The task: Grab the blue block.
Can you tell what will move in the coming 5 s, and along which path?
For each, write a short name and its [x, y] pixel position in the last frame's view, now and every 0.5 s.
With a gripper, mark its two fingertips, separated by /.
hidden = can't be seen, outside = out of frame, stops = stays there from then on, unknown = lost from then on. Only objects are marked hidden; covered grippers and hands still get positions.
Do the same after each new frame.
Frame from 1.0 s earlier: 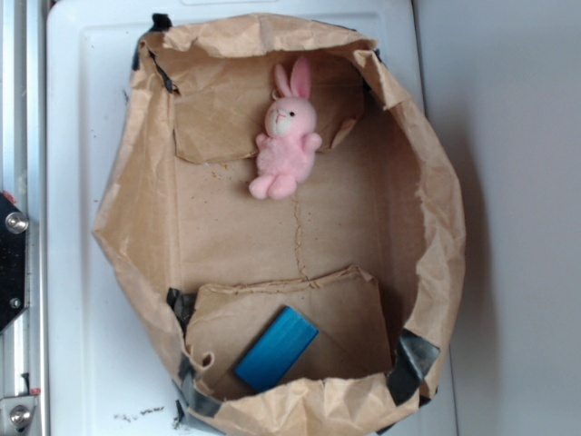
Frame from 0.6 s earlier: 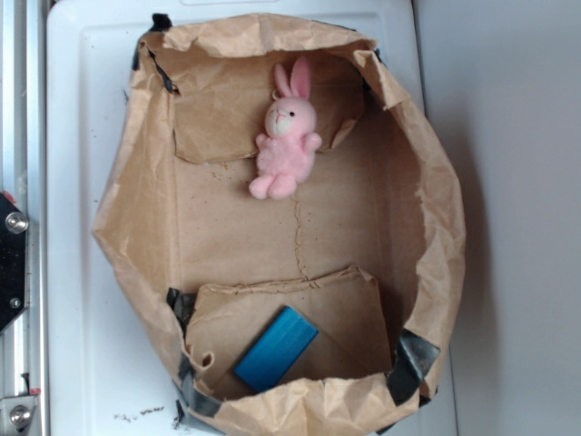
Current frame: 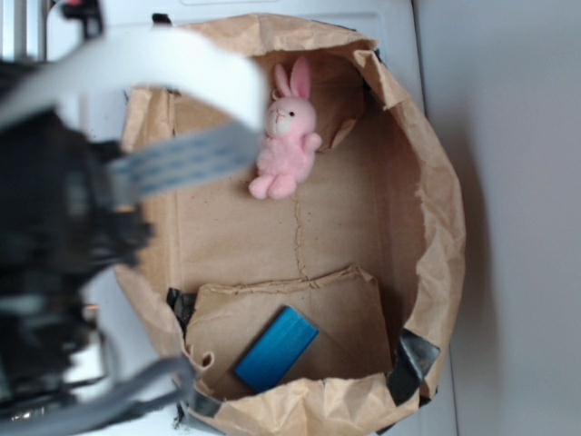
black robot gripper: [54, 177]/[86, 304] [194, 177]/[238, 297] [244, 171]/[293, 288] [257, 168]/[307, 281] [261, 168]/[310, 277] [248, 229]/[292, 328] [245, 295]/[286, 381] [262, 299]/[301, 381] [265, 295]/[309, 377] [277, 303]/[318, 385] [292, 304]/[334, 386]

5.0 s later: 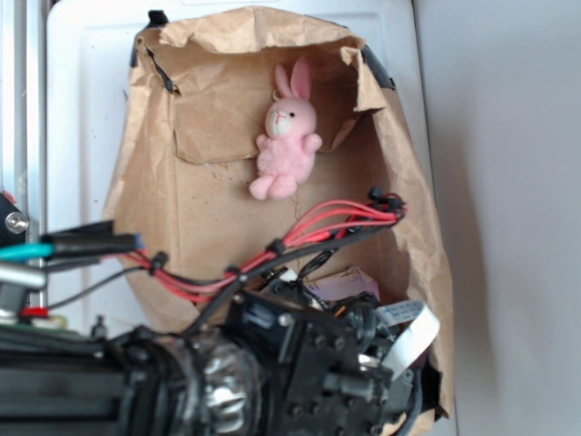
black robot gripper: [292, 304]/[334, 386] [288, 301]/[330, 382] [283, 301]/[323, 383] [269, 304]/[308, 385] [263, 311]/[302, 386] [260, 320]/[299, 386] [261, 328]/[297, 381] [269, 328]/[295, 368] [269, 304]/[292, 347] [297, 293]/[313, 343] [306, 258]/[317, 313]

